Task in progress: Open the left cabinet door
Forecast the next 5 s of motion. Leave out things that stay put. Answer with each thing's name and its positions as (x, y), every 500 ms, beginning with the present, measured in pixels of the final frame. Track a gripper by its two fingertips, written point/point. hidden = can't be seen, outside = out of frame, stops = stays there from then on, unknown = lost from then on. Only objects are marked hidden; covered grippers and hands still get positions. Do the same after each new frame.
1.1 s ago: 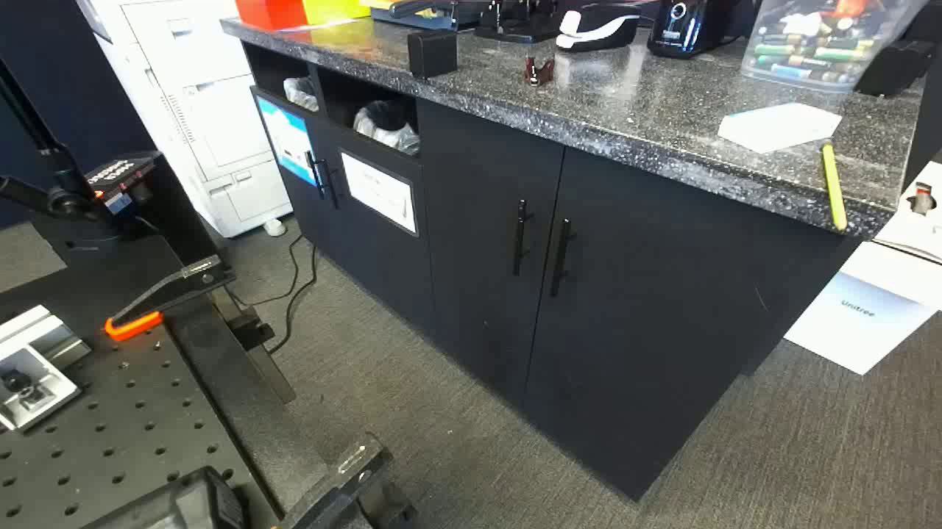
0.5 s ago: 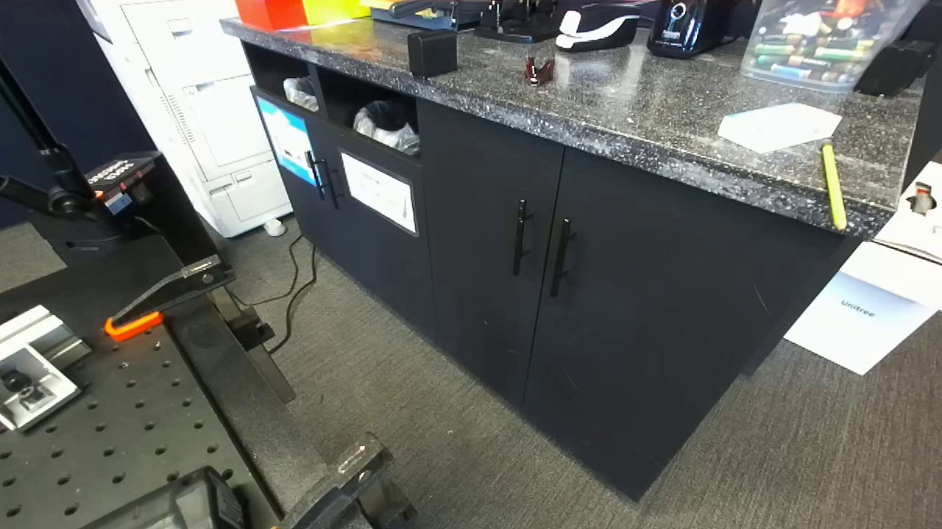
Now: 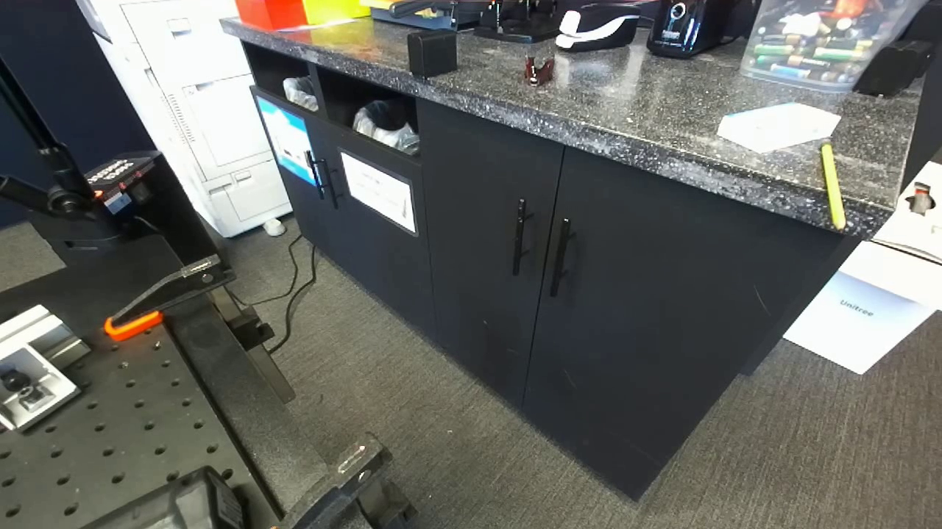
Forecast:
black cabinet door with bar handle: (483, 251) (483, 251) (483, 251) (483, 251) (483, 251) (483, 251) (483, 251) (475, 255) (466, 260) (459, 262) (457, 263)
black two-finger gripper: outside outside outside (501, 233)/(460, 204) (531, 220)/(493, 198) (531, 220)/(503, 202) (525, 219)/(506, 207) (507, 225)/(490, 215) (483, 234)/(467, 222) (468, 239)/(452, 225) (462, 239)/(446, 226)

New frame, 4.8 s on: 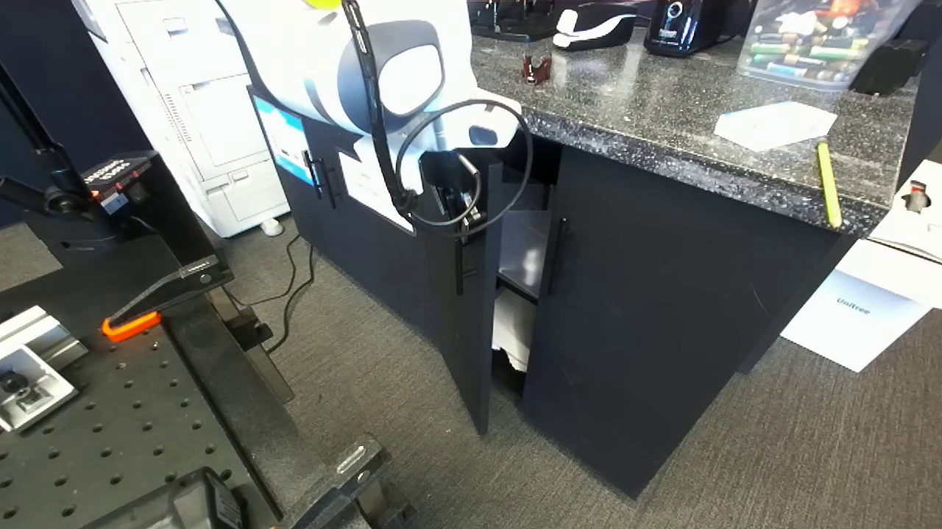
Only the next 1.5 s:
black cabinet door with bar handle: (458, 263) (455, 264) (435, 263) (390, 261)
black two-finger gripper: (465, 240)/(449, 226) (458, 239)/(442, 225) (402, 223)/(383, 204) (274, 187)/(247, 153)

